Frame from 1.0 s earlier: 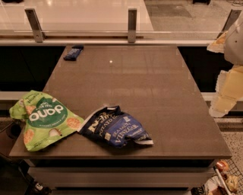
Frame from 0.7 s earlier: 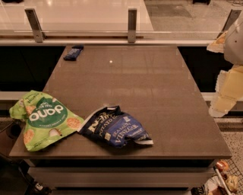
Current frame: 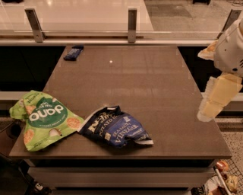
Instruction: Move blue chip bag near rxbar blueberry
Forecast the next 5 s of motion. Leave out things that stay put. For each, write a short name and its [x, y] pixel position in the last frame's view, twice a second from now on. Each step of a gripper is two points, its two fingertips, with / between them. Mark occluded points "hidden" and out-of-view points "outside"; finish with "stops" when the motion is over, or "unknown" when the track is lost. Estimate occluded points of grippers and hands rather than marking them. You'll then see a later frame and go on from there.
blue chip bag: [115, 127] [115, 127] [115, 127] [115, 127] [115, 127] [113, 129] [111, 131] [109, 131] [108, 130] [114, 124] [127, 109]
robot gripper with yellow fingers: [198, 55]/[202, 119] [177, 70]/[179, 128] [155, 84]/[157, 137] [139, 92]/[145, 146] [128, 101]/[138, 159] [124, 108]/[132, 156] [120, 115]/[125, 152] [117, 120]/[121, 149] [118, 123]/[121, 145] [125, 118]/[126, 139] [138, 102]/[138, 122]

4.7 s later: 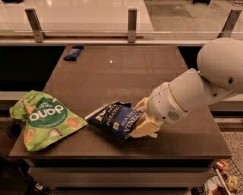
blue chip bag: [119, 120] [131, 103] [141, 85] [140, 66] [135, 54] [130, 48] [128, 48] [122, 46] [116, 44] [111, 42] [105, 43]
robot gripper with yellow fingers: [130, 114]/[130, 135] [142, 97]/[142, 116] [150, 78]/[150, 97] [149, 59]/[148, 77] [143, 48]/[141, 64] [137, 43]/[134, 58] [134, 43]/[132, 58] [127, 42]/[125, 55] [120, 40]/[119, 52] [114, 39]/[113, 50] [109, 40]/[108, 51]

